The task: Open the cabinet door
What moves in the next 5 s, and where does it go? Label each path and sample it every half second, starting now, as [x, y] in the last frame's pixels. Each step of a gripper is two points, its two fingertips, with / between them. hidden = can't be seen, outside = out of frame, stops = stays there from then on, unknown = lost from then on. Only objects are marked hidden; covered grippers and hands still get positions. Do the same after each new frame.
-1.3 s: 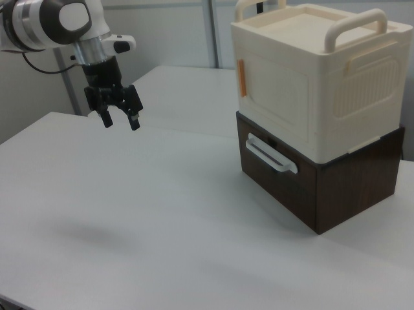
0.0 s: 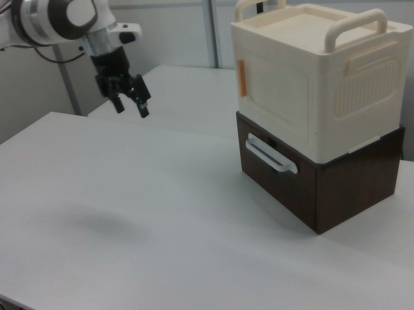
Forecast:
cream cabinet door with orange handle: [273, 91] [273, 91] [273, 91] [273, 91] [273, 91] [273, 91] [273, 91] [273, 91] [271, 93] [267, 94] [265, 96]
gripper: [146, 116]/[123, 112] [185, 94]/[167, 83] [225, 81]/[206, 71] [238, 75]/[220, 66] [245, 70]/[230, 64] [246, 74]/[234, 70] [247, 73]/[238, 70] [244, 72]/[240, 71] [241, 74]/[238, 73] [220, 93]/[214, 91] [181, 101]/[160, 95]

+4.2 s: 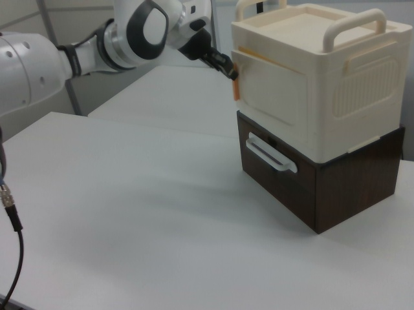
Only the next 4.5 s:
cream cabinet door with orange handle: [269, 94] [267, 95] [264, 96] [262, 97] [262, 97] [258, 100] [253, 108] [251, 119] [255, 127] [263, 134]
gripper: [235, 77]/[232, 76] [207, 106]/[195, 102] [180, 94]/[159, 87] [196, 52]/[174, 44] [230, 47]/[207, 37] [238, 58]/[215, 49] [236, 84]/[210, 82] [221, 102]/[192, 100] [231, 119]/[200, 116] [190, 119]/[163, 114]

